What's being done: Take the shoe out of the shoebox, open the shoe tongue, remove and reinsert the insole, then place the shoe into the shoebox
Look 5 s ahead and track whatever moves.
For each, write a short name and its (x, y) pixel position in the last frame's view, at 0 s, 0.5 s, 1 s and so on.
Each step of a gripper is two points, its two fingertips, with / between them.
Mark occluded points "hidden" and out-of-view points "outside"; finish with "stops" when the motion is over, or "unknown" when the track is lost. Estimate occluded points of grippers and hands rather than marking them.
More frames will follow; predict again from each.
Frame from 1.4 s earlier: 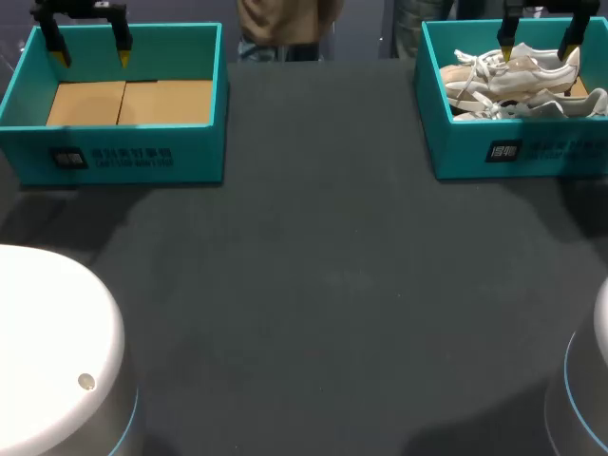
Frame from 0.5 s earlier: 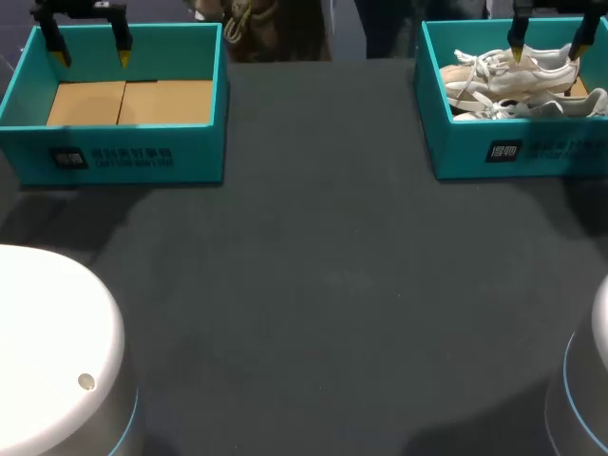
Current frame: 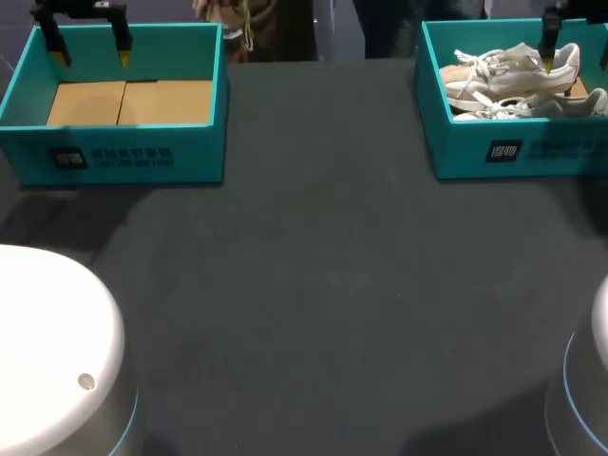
white sneaker: (530, 118) (530, 118) (530, 118) (530, 118) (530, 118) (530, 118) (530, 116) (530, 109) (533, 100) (537, 88) (538, 76)
robot's right gripper: (547, 74)/(597, 70) (573, 84)/outside (579, 95)/outside (582, 105)/outside (583, 115)/outside (578, 123)/outside (587, 124)/(603, 123) (593, 123)/(602, 123) (604, 113)/outside outside outside

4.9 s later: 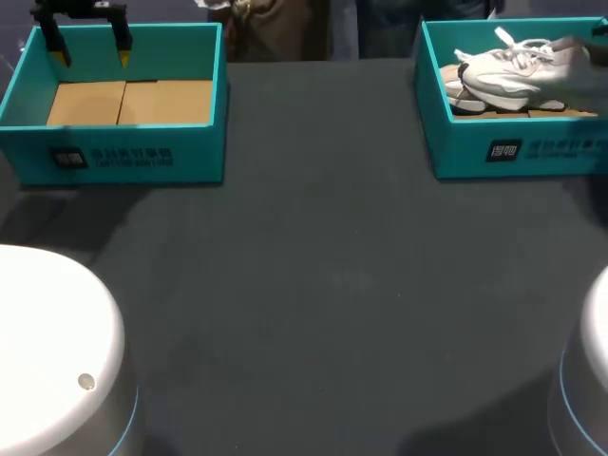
white sneaker: (541, 77) (525, 73) (509, 69) (482, 75) (414, 119) (346, 162) (338, 196) (343, 205) (337, 226) (329, 260) (326, 284)
robot's right gripper: outside outside outside (582, 58)/(590, 56) (501, 106)/(508, 104) (452, 148)/(459, 147) (438, 190)/(445, 189) (442, 195)/(449, 193) (439, 207)/(446, 205) (422, 243)/(428, 242) (415, 268)/(421, 267)

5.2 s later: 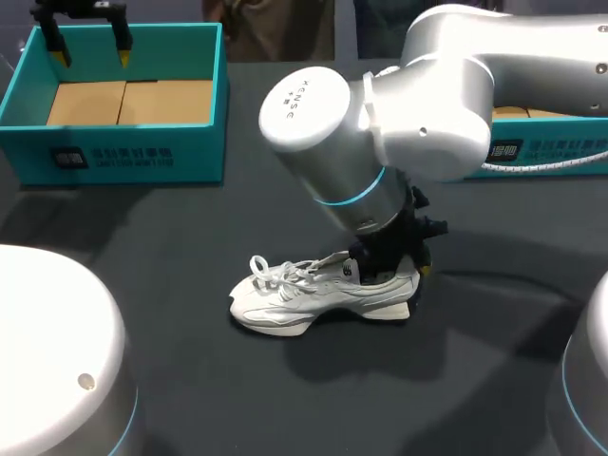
robot's right gripper: (415, 275)/(421, 274) (416, 283)/(422, 281) (419, 285)/(425, 284) (409, 286)/(438, 280) (383, 274)/(435, 262) (382, 265)/(435, 243) (398, 254)/(450, 235) (410, 241)/(453, 210) (455, 248)/(474, 207) (482, 255)/(481, 214) (488, 275)/(486, 234)

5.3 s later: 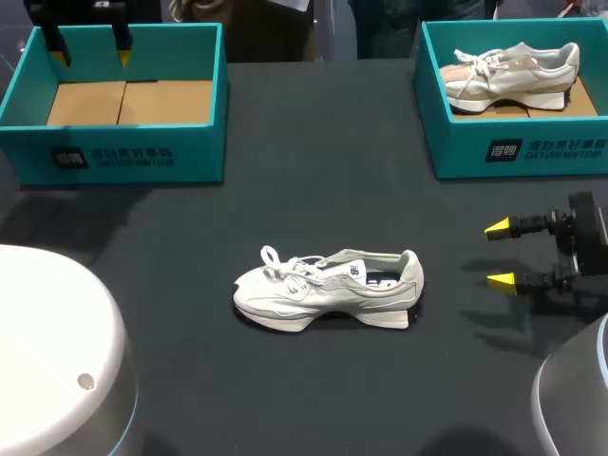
robot's right gripper: (487, 283)/(485, 242) (480, 300)/(478, 257) (471, 308)/(470, 263) (443, 310)/(443, 266) (424, 311)/(426, 268) (410, 313)/(412, 271) (394, 315)/(397, 274) (381, 317)/(384, 275) (375, 314)/(378, 277) (379, 313)/(379, 275) (382, 310)/(381, 273)

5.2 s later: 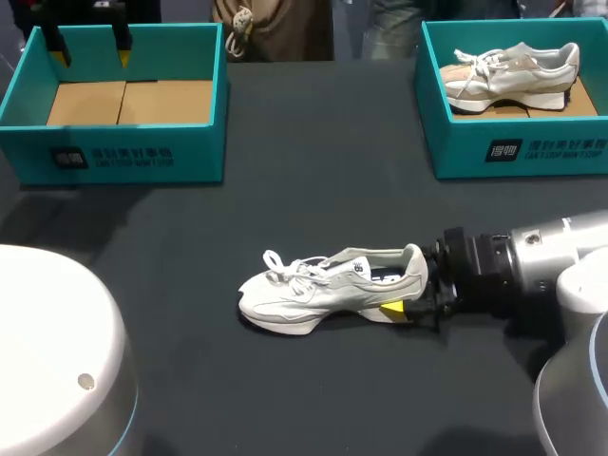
robot's left gripper: (73, 65)/(123, 64) (73, 65)/(123, 64) (100, 89)/(153, 79) (148, 133)/(205, 121) (208, 183)/(267, 172) (251, 213)/(311, 208) (291, 232)/(349, 231) (323, 246)/(377, 247) (332, 253)/(383, 258) (327, 261)/(376, 271) (320, 265)/(362, 277)

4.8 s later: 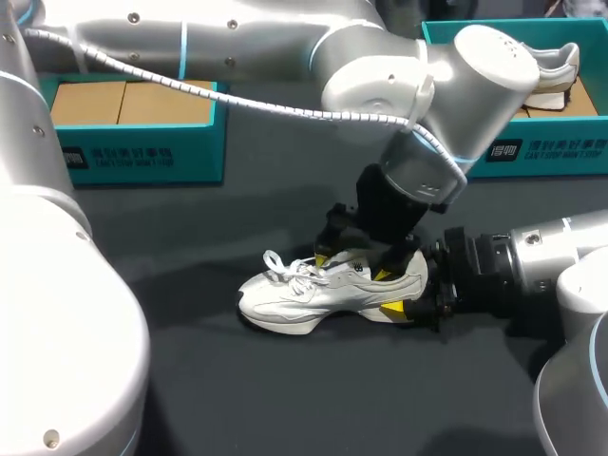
robot's left gripper: (321, 265)/(370, 277) (324, 263)/(351, 270) (334, 263)/(336, 263) (298, 250)/(301, 251) (262, 259)/(264, 259) (228, 265)/(258, 267) (212, 259)/(262, 262) (232, 216)/(275, 225) (261, 205)/(265, 207) (271, 202)/(271, 202) (304, 223)/(304, 223)

